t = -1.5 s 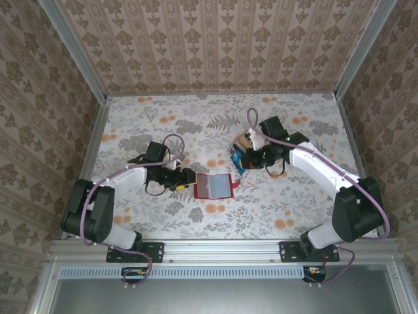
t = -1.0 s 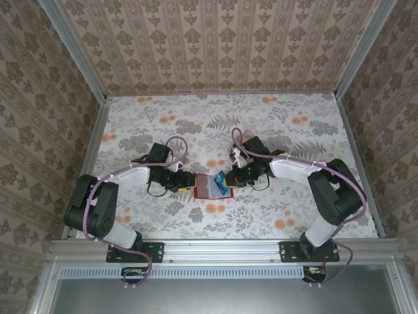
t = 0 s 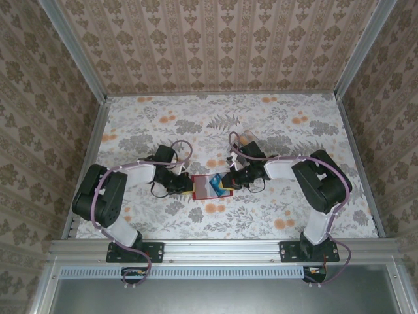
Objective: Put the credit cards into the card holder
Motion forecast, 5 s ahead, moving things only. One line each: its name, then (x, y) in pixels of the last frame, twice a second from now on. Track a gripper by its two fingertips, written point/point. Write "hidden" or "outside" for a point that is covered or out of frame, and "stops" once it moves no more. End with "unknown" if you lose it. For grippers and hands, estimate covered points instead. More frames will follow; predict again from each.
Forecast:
blue credit card: (218, 185) (217, 184) (215, 182) (215, 182) (214, 183) (213, 183) (212, 183) stops
robot's right gripper: (220, 188)/(220, 188) (219, 189)/(219, 189) (215, 185)/(218, 186) (214, 184)/(219, 186) (218, 187)/(218, 187) (216, 186)/(216, 186) (215, 188)/(215, 188) (211, 187)/(214, 188) (215, 186)/(220, 188) stops

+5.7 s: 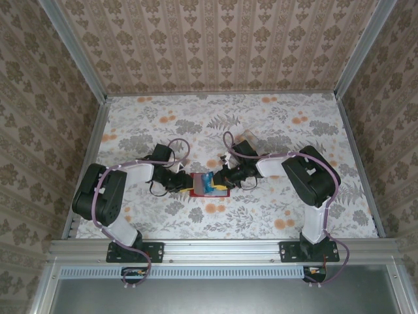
robot's right gripper: (211, 186)/(213, 187) (215, 186)/(220, 188) (213, 189)/(215, 190) (214, 185)/(220, 185) (211, 187)/(217, 188) (208, 188)/(212, 188) (210, 190)/(217, 190) (206, 189)/(213, 189) (203, 189)/(210, 188) (221, 172)/(229, 171) (247, 155)/(256, 155)

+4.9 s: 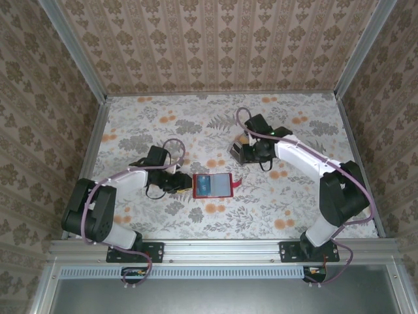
robot's right gripper: (244, 159)/(252, 159) (226, 172)/(234, 171) (220, 186)/(228, 186) (218, 189)/(225, 189) (214, 187)/(218, 188) (215, 183)/(224, 184) (216, 189)/(226, 189) (220, 192)/(230, 192) (219, 192)/(226, 192) (218, 191)/(222, 191) (213, 188)/(217, 188)

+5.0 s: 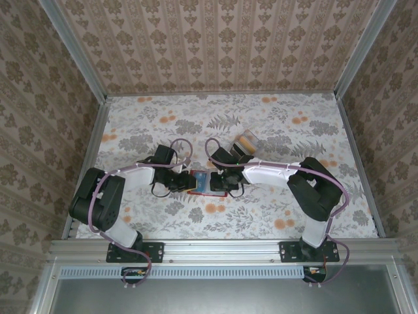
blue credit card: hidden hidden hidden hidden hidden hidden hidden hidden (246, 145) (248, 144) (235, 163)
clear plastic card box: (245, 145) (245, 145) (245, 145) (245, 148) (244, 150) (244, 150) (243, 151) (240, 153) stops
robot's left gripper: (194, 188)/(197, 187) (195, 188)/(197, 187) (186, 182)/(191, 180) (181, 181)/(185, 178) (180, 176)/(185, 174) (180, 178)/(186, 176) (181, 178)/(187, 176) (183, 178)/(189, 175) (184, 178)/(190, 175) (184, 177)/(190, 175) (185, 184)/(191, 181)
robot's right gripper: (213, 188)/(217, 188) (207, 185)/(213, 186) (200, 180)/(206, 181) (202, 171)/(210, 171) (249, 129)/(261, 129) (244, 142)/(255, 140) (241, 148)/(252, 146) (237, 145)/(245, 145) (241, 146)/(244, 147) (251, 141)/(251, 141) (241, 166)/(241, 166)

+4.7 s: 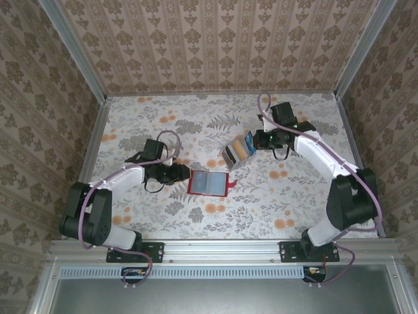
blue credit card: (250, 143) (225, 176) (215, 184) (209, 184) (208, 182) (205, 180) (199, 181) stops
robot's left gripper: (184, 179)/(190, 176) (185, 186)/(192, 183) (185, 187)/(191, 185) (185, 187)/(189, 186) (186, 187)/(188, 187) (188, 188)/(189, 188) (188, 189)/(189, 188) (186, 189)/(188, 188) (183, 186)/(187, 185) stops
robot's right gripper: (254, 143)/(254, 143) (228, 180)/(228, 180) (217, 184)/(217, 184) (215, 184)/(215, 184) (215, 181)/(215, 181) (211, 179)/(211, 180) (202, 183)/(202, 183) (204, 185)/(212, 186) (214, 165)/(224, 164) (217, 185)/(227, 183) (218, 187)/(224, 186)

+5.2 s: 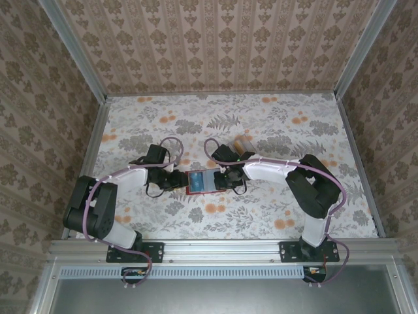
robot's left gripper: (183, 186)/(188, 184) (185, 186)/(189, 185) (186, 185)/(190, 184) (185, 185)/(189, 183) (182, 184)/(187, 182) (182, 184)/(187, 182) (178, 177)/(184, 175) (176, 179)/(181, 177) stops
robot's right gripper: (219, 186)/(222, 186) (215, 186)/(220, 185) (204, 184)/(211, 184) (200, 181)/(206, 181) (198, 181)/(205, 181) (194, 181)/(203, 181) (219, 150)/(232, 149) (235, 140)/(249, 138) (233, 149)/(246, 146) (229, 151)/(241, 149) (229, 151)/(240, 150)

